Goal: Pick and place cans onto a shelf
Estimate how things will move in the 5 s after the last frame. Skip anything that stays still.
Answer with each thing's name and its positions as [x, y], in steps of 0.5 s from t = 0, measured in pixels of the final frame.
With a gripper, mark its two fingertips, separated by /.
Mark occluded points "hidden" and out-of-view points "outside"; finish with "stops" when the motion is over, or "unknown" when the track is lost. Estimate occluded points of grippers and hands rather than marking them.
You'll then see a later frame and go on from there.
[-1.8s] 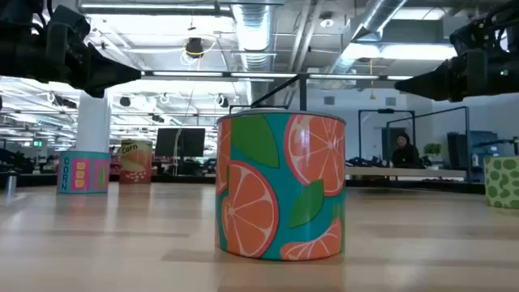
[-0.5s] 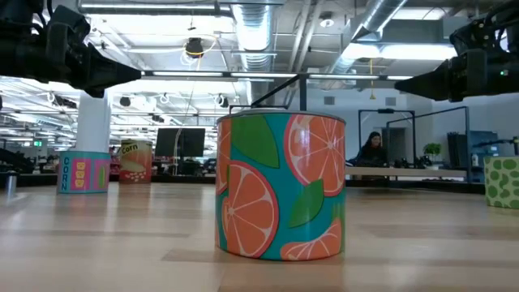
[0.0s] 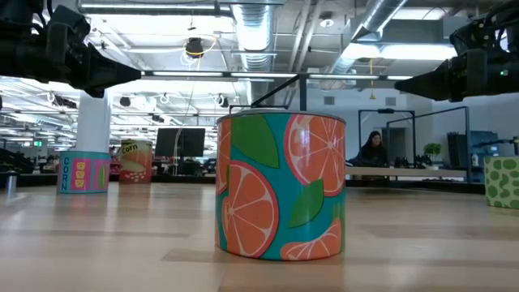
teal and pink corn can: [84, 172] [84, 172] [84, 172] [84, 172] [84, 172] [84, 172] [102, 163] [212, 45] [299, 17] [307, 116] hidden
robot's left gripper: [141, 76]/[141, 76] [141, 75]/[141, 75] [149, 60]/[149, 60] [164, 83]/[164, 83] [117, 122]/[118, 122] [95, 157]/[98, 159] [97, 158]/[97, 158] [216, 10]/[216, 9] [295, 3]/[295, 3] [307, 102]/[307, 102] [299, 119]/[299, 119]

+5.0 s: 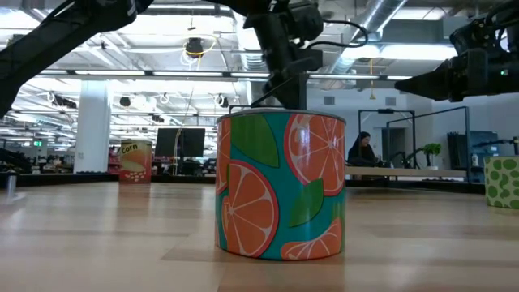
robot's left gripper: [299, 119]/[299, 119] [297, 121]/[297, 121] [299, 120]/[299, 120] [298, 132]/[298, 131] [293, 132]/[293, 132] [294, 129]/[293, 128] [298, 78]/[298, 78] [309, 64]/[309, 64] [286, 55]/[286, 55] [237, 57]/[237, 57] [225, 58]/[225, 58]

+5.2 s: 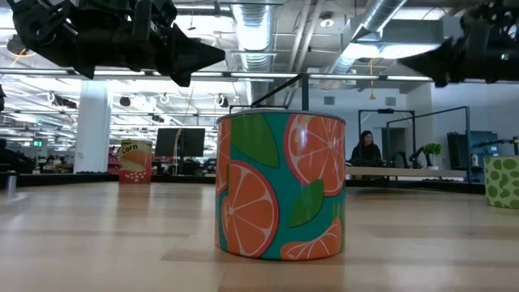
tall red and yellow can: hidden hidden hidden hidden hidden hidden hidden hidden [406, 71] [364, 97] [338, 127]
robot's left gripper: [225, 55]/[225, 55] [226, 64]/[226, 64] [233, 70]/[233, 70] [233, 67]/[233, 67] [232, 65]/[232, 65] [232, 66]/[232, 66] [232, 66]/[232, 66] [231, 70]/[231, 70] [231, 78]/[231, 78] stops
robot's right gripper: [398, 58]/[398, 59] [400, 43]/[400, 43] [483, 47]/[483, 47] outside outside outside outside outside [473, 15]/[473, 15] [368, 77]/[368, 77] [347, 108]/[347, 108]

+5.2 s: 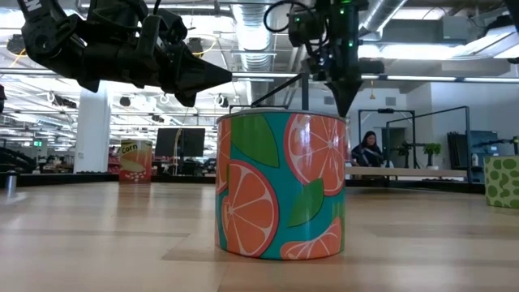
robot's left gripper: [231, 77]/[231, 77] [231, 77]/[231, 77] [231, 77]/[231, 77] [231, 77]/[231, 77] [232, 74]/[232, 74] [231, 79]/[231, 79] [241, 97]/[241, 97] [212, 119]/[212, 119] [230, 141]/[231, 141] [228, 161]/[228, 164] [226, 167]/[226, 167]
robot's right gripper: [345, 114]/[345, 114] [339, 114]/[339, 114] [340, 117]/[340, 117] [338, 121]/[337, 121] [338, 103]/[334, 102] [350, 58]/[350, 58] [365, 53]/[365, 53] [368, 55]/[368, 55] stops

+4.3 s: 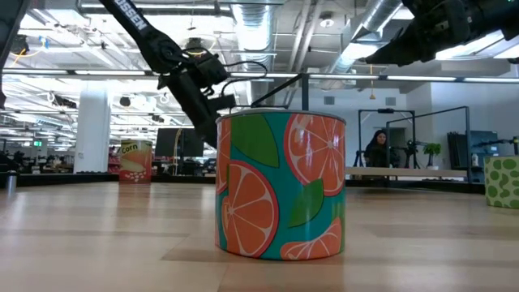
white carrot can: hidden hidden hidden [220, 110] [274, 4] [417, 22] [421, 126] [415, 170] [413, 177] [412, 182] [412, 182]
robot's left gripper: [229, 153]/[229, 156] [227, 162]/[227, 164] [224, 165]/[224, 165] [216, 99]/[216, 99] outside outside [435, 111]/[435, 111] [420, 149]/[421, 148] [396, 58]/[398, 53] outside [227, 39]/[227, 39]
robot's right gripper: [368, 57]/[368, 57] [368, 57]/[368, 57] [368, 57]/[368, 57] [378, 52]/[378, 52] [382, 52]/[382, 52] [383, 52]/[383, 52] [384, 54]/[384, 54] [386, 53]/[386, 53] [387, 52]/[386, 53] [385, 44]/[385, 45] [417, 48]/[413, 50]

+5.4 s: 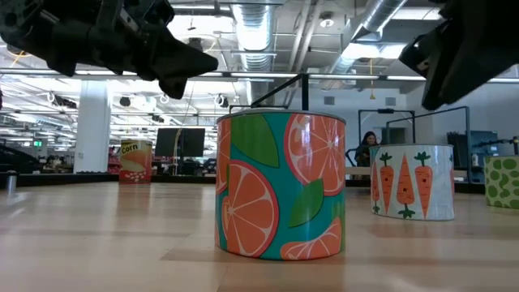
white carrot can: [412, 182] [412, 182] [414, 182] [396, 137] [378, 114] [371, 130] [365, 148] [360, 148] [358, 148] [357, 151] [357, 154]
robot's left gripper: [216, 64]/[216, 64] [218, 64]/[218, 64] [217, 66]/[217, 66] [217, 70]/[217, 70] stops
robot's right gripper: [443, 100]/[426, 106] [444, 123]/[416, 127] [462, 146]/[429, 148] [429, 134]/[427, 134] [384, 91]/[384, 91] [367, 125]/[367, 125] [358, 136]/[358, 136] [353, 136]/[354, 136] [351, 135]/[352, 135] [353, 143]/[354, 143] [348, 144]/[350, 144]

